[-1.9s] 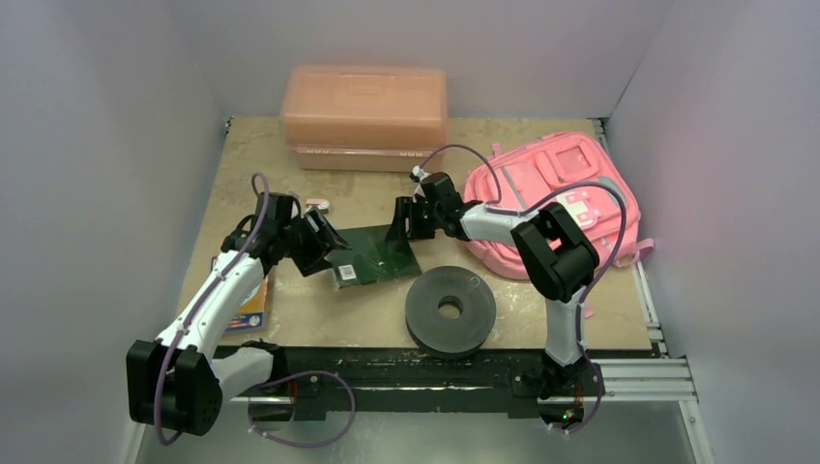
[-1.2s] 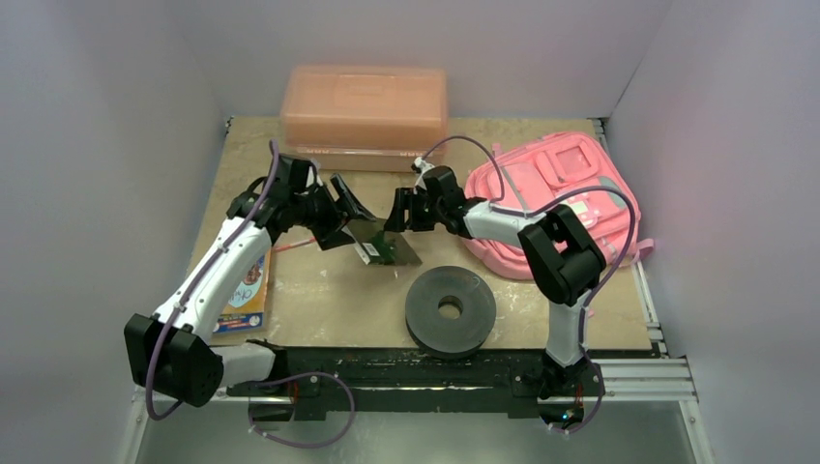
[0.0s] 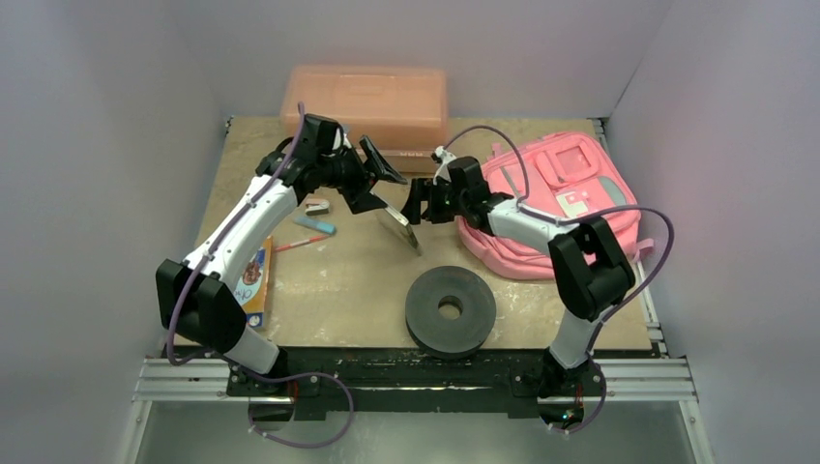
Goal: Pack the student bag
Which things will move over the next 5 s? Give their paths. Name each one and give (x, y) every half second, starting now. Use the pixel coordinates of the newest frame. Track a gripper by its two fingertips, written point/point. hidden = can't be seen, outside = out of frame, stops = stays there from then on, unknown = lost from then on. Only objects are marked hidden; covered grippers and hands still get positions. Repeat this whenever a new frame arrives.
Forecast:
dark green book with gold cover art: (398, 227) (398, 226) (398, 225) (384, 224) (405, 212) (402, 204) (400, 195) (398, 200) (364, 218) (349, 237) (367, 245)
robot's left gripper: (386, 203)/(404, 182) (389, 197)/(406, 176) (390, 195)/(407, 175) (384, 194)/(406, 173) (350, 222)/(375, 211) (355, 244)/(368, 221) (371, 221)/(374, 205) (381, 210)/(382, 208) (354, 226)/(355, 225) (336, 242)/(338, 240) (356, 249)/(358, 247)
robot's right gripper: (398, 218)/(420, 216) (428, 230)/(454, 219) (396, 228)/(414, 215) (400, 218)/(401, 217) (426, 205)/(428, 205) (439, 198)/(439, 199) (441, 193)/(440, 195) (443, 197)/(443, 199) (442, 199)/(451, 210) (468, 196)/(499, 200) (478, 218)/(512, 215)

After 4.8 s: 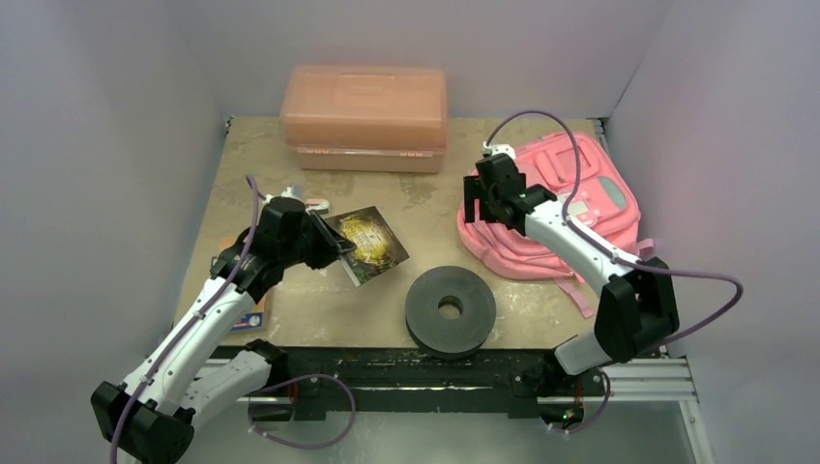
dark green book with gold cover art: (365, 245) (370, 246) (375, 248) (379, 249) (380, 252) (383, 253) (394, 246) (419, 227) (476, 205) (505, 206) (521, 215)
pink backpack: (551, 205) (551, 205) (551, 205) (551, 205) (551, 205) (551, 205) (543, 207) (540, 208) (535, 209) stops
robot's left gripper: (351, 247)/(353, 245) (362, 249)/(364, 248) (363, 250)/(365, 249) (363, 250)/(364, 248) (363, 252)/(365, 251) (367, 253)/(369, 251) (373, 248)/(375, 246) (393, 231)/(394, 229) (463, 198)/(465, 196) (524, 208)/(525, 207) (521, 223)/(531, 213)
robot's right gripper: (474, 211)/(507, 210) (479, 224)/(510, 221) (493, 219)/(499, 218) (492, 214)/(497, 213) (476, 225)/(502, 221) (488, 220)/(491, 220) (490, 203)/(490, 203) (497, 181)/(497, 181) stops

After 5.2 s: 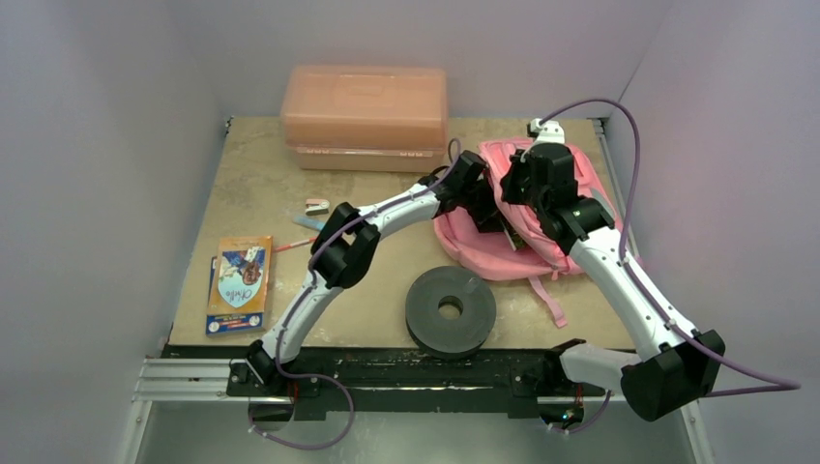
robot's left gripper: (508, 226)/(524, 211) (478, 226)/(502, 207) (504, 225)/(510, 221) (517, 223)/(528, 214) (482, 223)/(502, 210) (514, 234)/(520, 230) (475, 244)/(497, 229) (403, 230)/(428, 225) (408, 245)/(430, 236) (331, 236)/(364, 227) (244, 268)/(276, 242)
robot's right gripper: (502, 179)/(502, 179) (502, 180)/(502, 180) (502, 181)/(502, 181) (503, 182)/(503, 182) (502, 183)/(502, 183) (502, 183)/(502, 183) (502, 185)/(502, 185) (489, 194)/(489, 194) (497, 201)/(497, 201) (456, 202)/(490, 198) (351, 235)/(381, 225)

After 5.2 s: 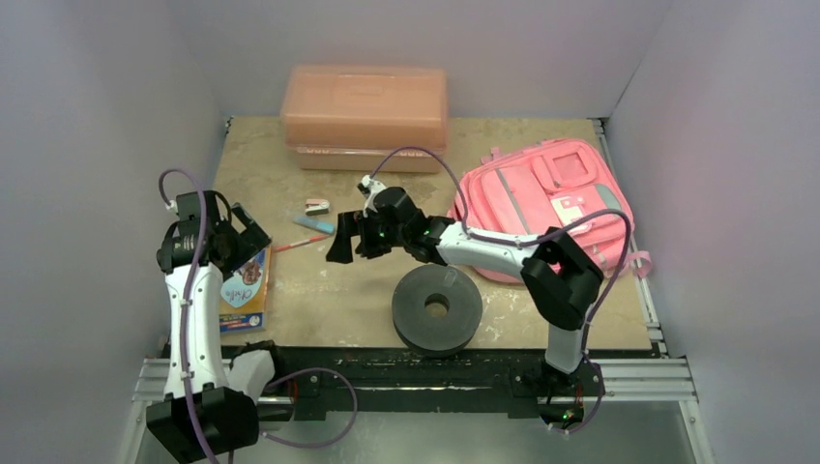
orange book: (240, 276) (240, 276) (240, 276) (242, 276) (245, 274) (275, 257) (346, 215) (412, 178) (431, 178) (407, 190) (361, 209)
robot's left gripper: (233, 273)/(265, 246) (232, 283)/(261, 256) (223, 284)/(243, 252) (223, 279)/(240, 247) (237, 274)/(253, 243) (245, 225)/(271, 204) (291, 221)/(308, 206) (369, 231)/(379, 217) (415, 204)/(420, 195) (407, 198)/(407, 198) (350, 218)/(350, 218)
robot's right gripper: (329, 256)/(356, 250) (312, 275)/(335, 274) (283, 270)/(301, 272) (261, 267)/(276, 268) (266, 260)/(266, 260) (285, 253)/(285, 253) (371, 208)/(371, 208) (455, 177)/(455, 177) (459, 188)/(459, 188) (467, 179)/(471, 185) (466, 220)/(495, 217)

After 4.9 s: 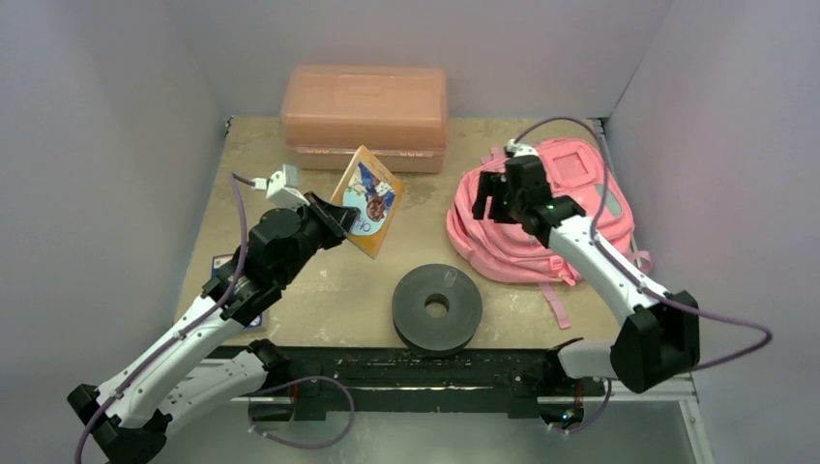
orange book: (366, 201) (367, 221) (378, 231) (411, 236) (476, 226) (525, 220) (531, 225) (527, 228) (529, 228) (538, 226) (545, 222)
robot's left gripper: (357, 210)/(357, 210) (360, 234)/(360, 234) (369, 238)/(369, 238) (393, 237)/(393, 237) (471, 219)/(471, 219) (527, 213)/(528, 212) (515, 229)/(535, 210) (477, 233)/(502, 218) (494, 236)/(503, 231) (526, 227)/(532, 223) (468, 251)/(492, 239)
robot's right gripper: (474, 207)/(502, 209) (478, 224)/(505, 217) (502, 215)/(502, 215) (519, 199)/(519, 199) (536, 191)/(536, 191) (533, 191)/(533, 191) (532, 192)/(532, 192) (531, 193)/(531, 193) (529, 194)/(529, 194) (528, 195)/(528, 195) (519, 193)/(519, 193)

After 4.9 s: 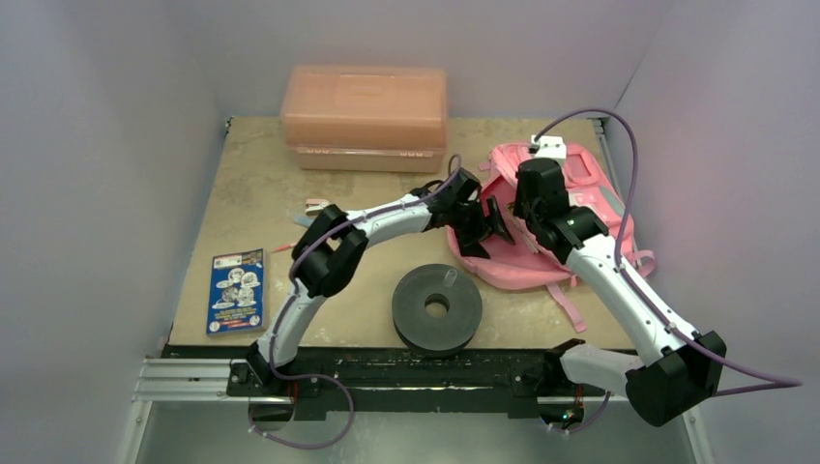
blue book: (236, 292) (236, 292) (236, 292) (236, 292) (237, 292) (244, 290) (251, 290) (264, 295) (301, 310) (301, 309) (296, 304)
robot's left gripper: (491, 255)/(513, 242) (343, 210)/(368, 201) (226, 253)/(250, 225) (195, 270)/(229, 250) (218, 272)/(247, 250) (249, 262)/(269, 238) (220, 259)/(242, 231) (248, 280)/(260, 252) (290, 281)/(306, 255) (286, 293)/(302, 268) (293, 282)/(305, 257)
robot's right gripper: (527, 195)/(527, 195) (506, 198)/(506, 198) (443, 187)/(479, 181) (368, 236)/(395, 218) (351, 247)/(379, 230) (328, 257)/(354, 248) (308, 274)/(333, 266) (306, 272)/(329, 264) (324, 285)/(348, 273) (329, 292)/(350, 285) (323, 295)/(336, 295)

